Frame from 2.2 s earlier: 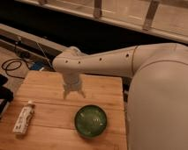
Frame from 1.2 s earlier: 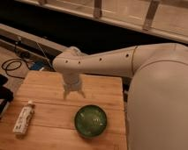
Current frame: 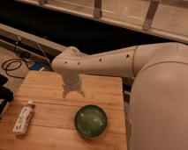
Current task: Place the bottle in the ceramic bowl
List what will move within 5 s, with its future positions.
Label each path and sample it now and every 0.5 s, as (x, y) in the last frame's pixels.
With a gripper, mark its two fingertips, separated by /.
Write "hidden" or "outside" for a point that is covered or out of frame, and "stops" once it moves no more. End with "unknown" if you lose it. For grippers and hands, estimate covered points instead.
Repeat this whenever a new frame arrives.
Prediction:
robot's right gripper: (66, 99)/(84, 97) (50, 94)/(68, 90) (33, 95)/(52, 89) (39, 94)/(58, 89) (31, 100)/(50, 93) (6, 106)/(26, 97) (3, 108)/(23, 98) (5, 114)/(24, 105) (9, 115)/(27, 106) (15, 112)/(34, 103) (15, 116)/(33, 107)

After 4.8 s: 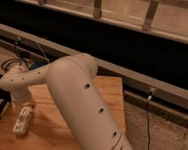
white labelled plastic bottle: (24, 119) (24, 119) (20, 125) (19, 125) (12, 118) (16, 106) (23, 103) (40, 97) (54, 96) (58, 97) (64, 95)
robot's right gripper: (16, 114)/(34, 106) (12, 118)/(31, 109) (10, 122)/(27, 113) (14, 119)/(20, 115) (6, 108)/(8, 108) (16, 93)/(17, 92) (16, 93)/(18, 92) (33, 85)/(35, 85) (52, 84)/(53, 84) (54, 85)/(55, 84) (55, 83)/(57, 83)

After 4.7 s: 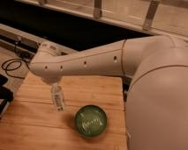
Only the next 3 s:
white labelled plastic bottle: (58, 97) (68, 94) (79, 97) (90, 102) (97, 105) stops
robot's right gripper: (54, 85)/(55, 84) (62, 81)/(64, 81) (83, 83)/(85, 83) (95, 90)/(97, 89) (95, 90)/(97, 89) (96, 90)/(97, 89) (92, 90)/(100, 89)

